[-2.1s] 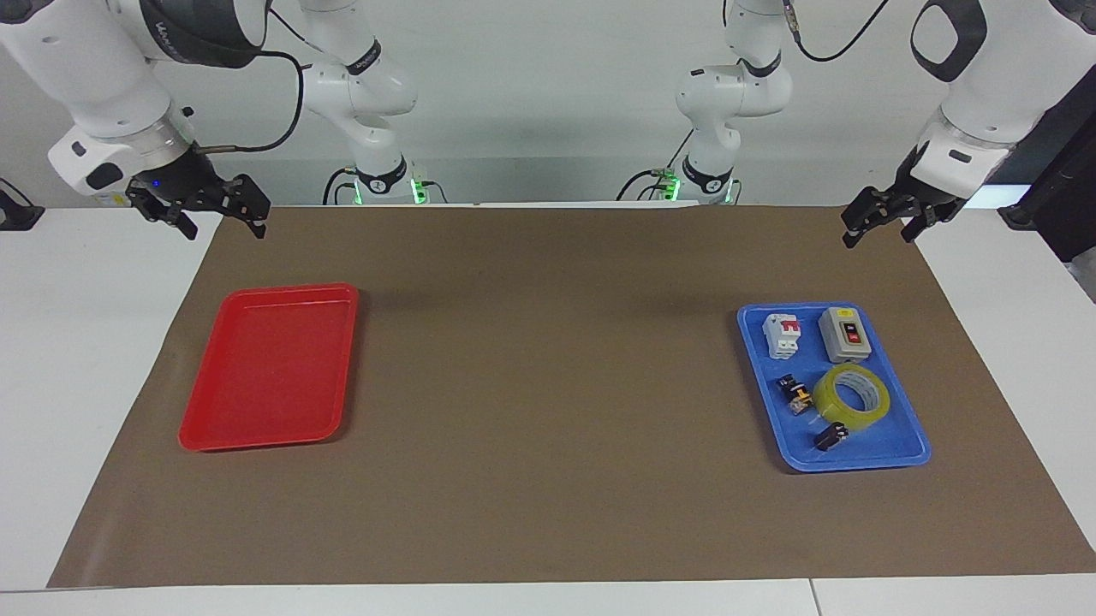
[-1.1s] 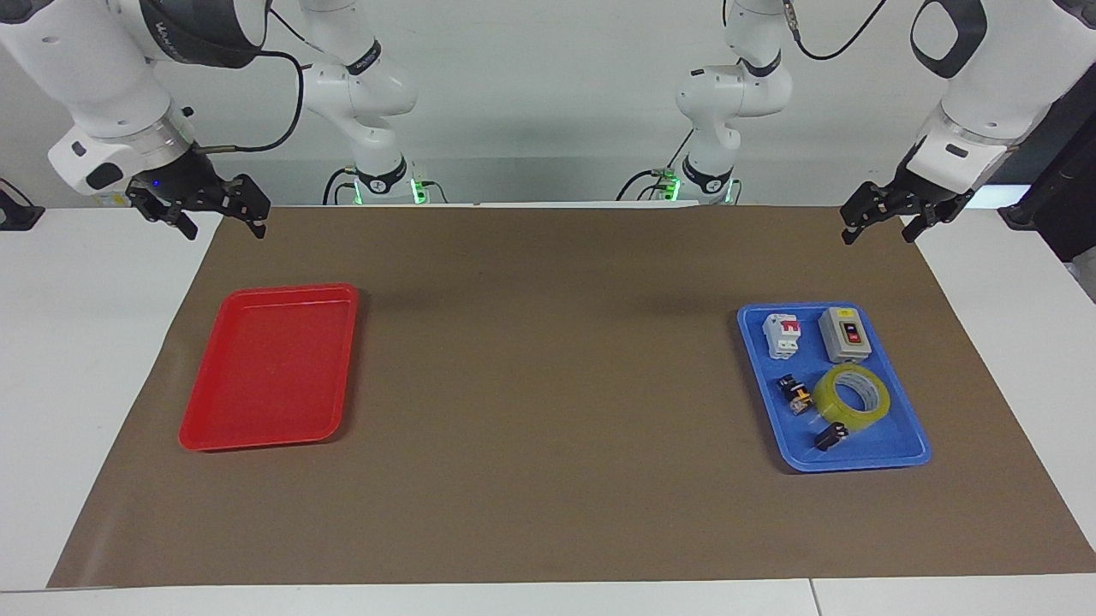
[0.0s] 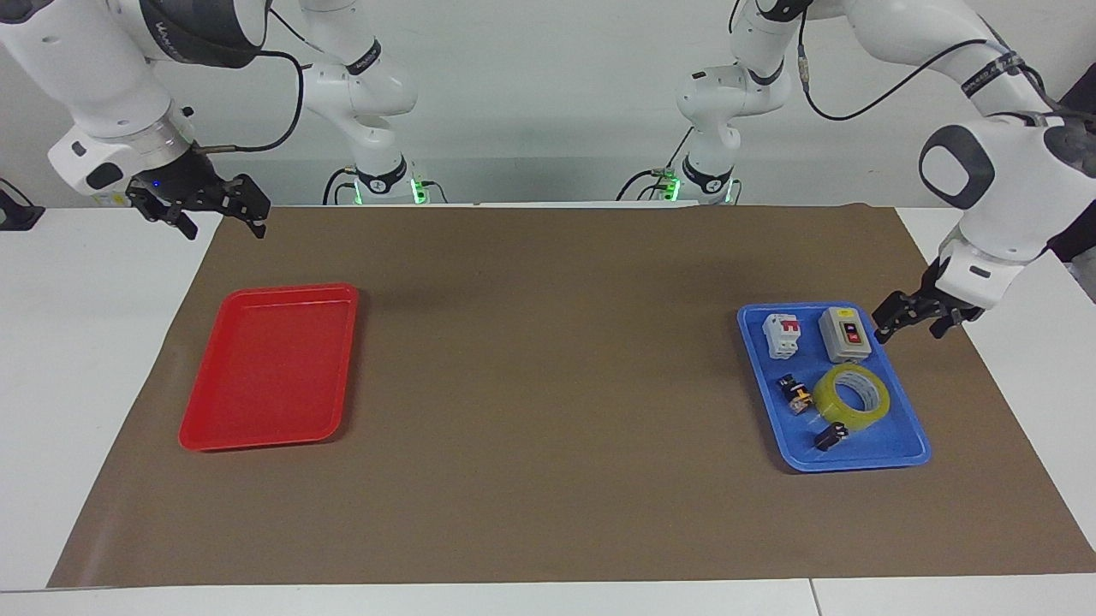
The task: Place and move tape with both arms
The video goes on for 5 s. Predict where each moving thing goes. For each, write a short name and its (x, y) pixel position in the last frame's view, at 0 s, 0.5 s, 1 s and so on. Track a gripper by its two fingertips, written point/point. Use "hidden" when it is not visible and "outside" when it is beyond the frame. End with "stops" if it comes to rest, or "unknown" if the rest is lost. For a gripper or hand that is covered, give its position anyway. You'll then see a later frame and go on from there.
yellow tape roll: (851, 397) (851, 397) (851, 397) (851, 393) (854, 366) (785, 351) (654, 349) (584, 349) (550, 352) stops
robot's left gripper: (887, 336)/(939, 330) (872, 382)/(919, 375) (860, 395)/(902, 389) (857, 396)/(881, 392) (874, 370)/(884, 369) (818, 350)/(829, 349) (660, 353)/(670, 350) (588, 348)/(598, 346) (567, 358)/(579, 355) (594, 344)/(639, 331) (726, 325)/(773, 312)
robot's right gripper: (195, 234)/(259, 233) (195, 234)/(259, 233) (195, 234)/(259, 233) (195, 234)/(259, 233) (195, 234)/(259, 233) (195, 234)/(259, 233) (195, 234)/(259, 233) (194, 234)/(259, 233) (194, 234)/(259, 233) (198, 234)/(263, 233) (356, 282)/(416, 277)

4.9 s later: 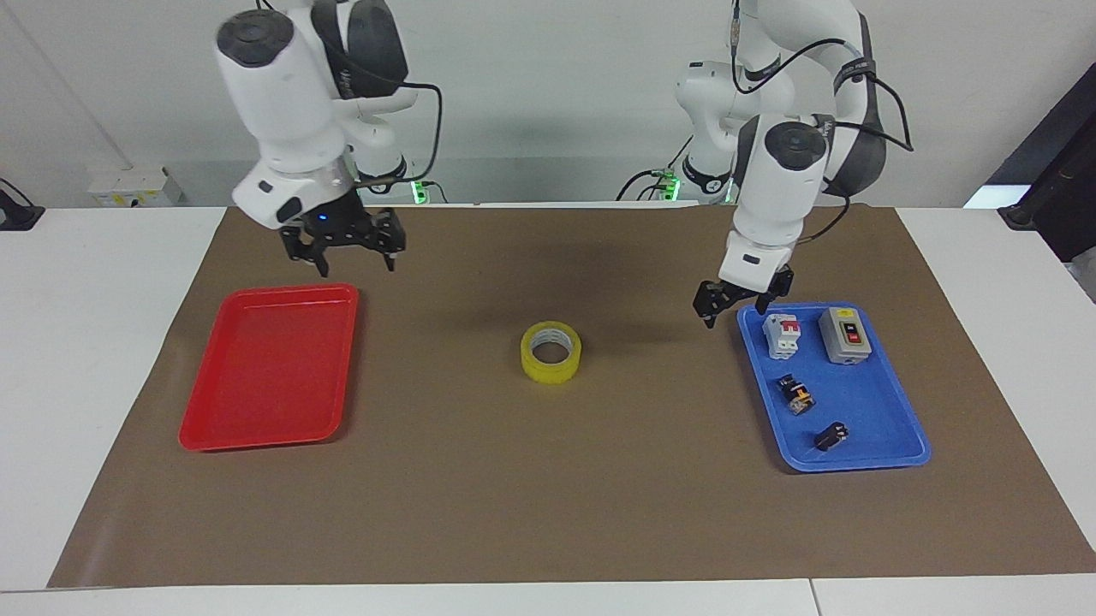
yellow tape roll: (550, 352) (550, 352) (550, 352) (550, 352) (549, 352) (531, 352) (374, 361) (273, 360) stops
robot's left gripper: (711, 325)/(758, 312) (803, 303)/(850, 292) (868, 257)/(920, 249) (861, 246)/(913, 239) stops
robot's right gripper: (325, 272)/(386, 266) (462, 350)/(514, 348) (511, 363)/(558, 361) (502, 357)/(548, 356) (509, 355)/(537, 354) (509, 355)/(520, 354) (327, 370)/(339, 368) (226, 369)/(238, 366) (245, 370)/(256, 368) (236, 372)/(267, 365) (204, 325)/(261, 311)

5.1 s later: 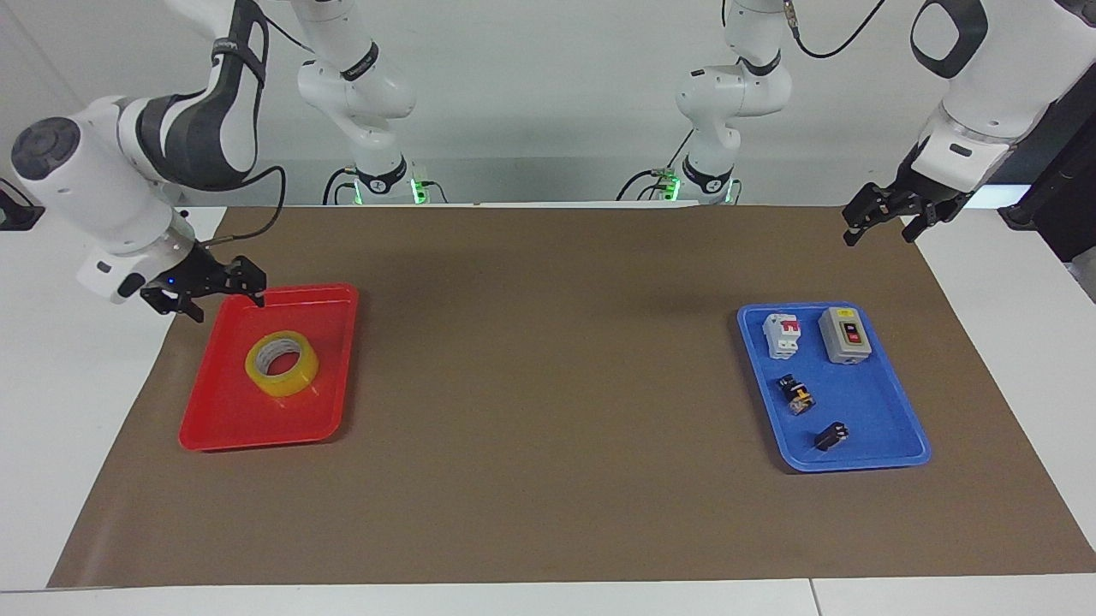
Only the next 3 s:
robot's right gripper: (200, 314)/(258, 301) (176, 249)/(241, 238) (162, 234)/(230, 226) (158, 234)/(226, 227) (153, 233)/(221, 227) (169, 235)/(236, 226) (169, 239)/(236, 231)

